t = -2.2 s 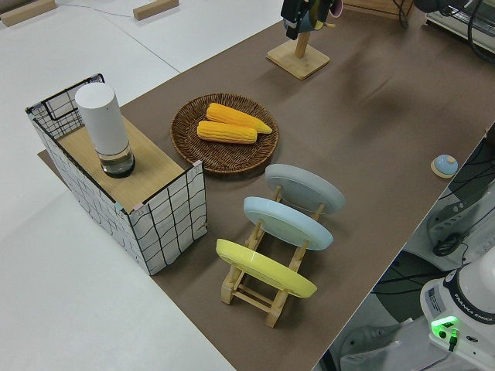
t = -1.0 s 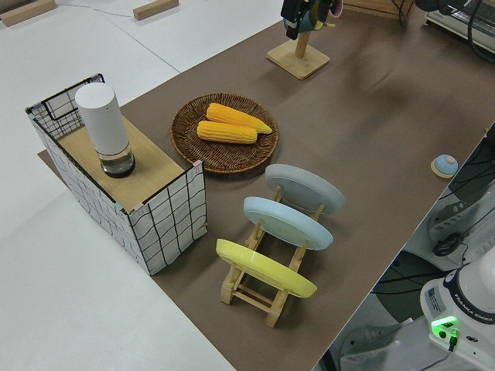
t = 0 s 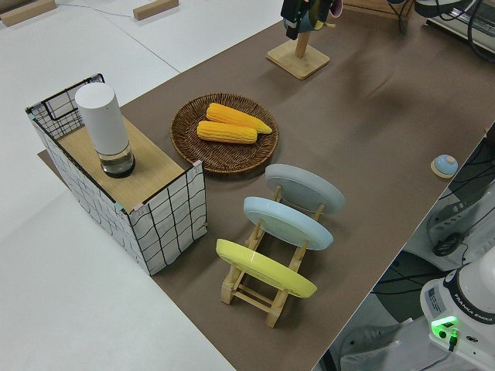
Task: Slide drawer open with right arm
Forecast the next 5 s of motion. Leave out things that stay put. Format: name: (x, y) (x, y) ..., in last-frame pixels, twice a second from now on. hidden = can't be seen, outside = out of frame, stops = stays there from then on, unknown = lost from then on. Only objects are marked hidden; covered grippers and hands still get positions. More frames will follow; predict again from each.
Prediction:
wooden drawer: (379, 4) (380, 4) (381, 3) (383, 3) (385, 3) (386, 4) stops

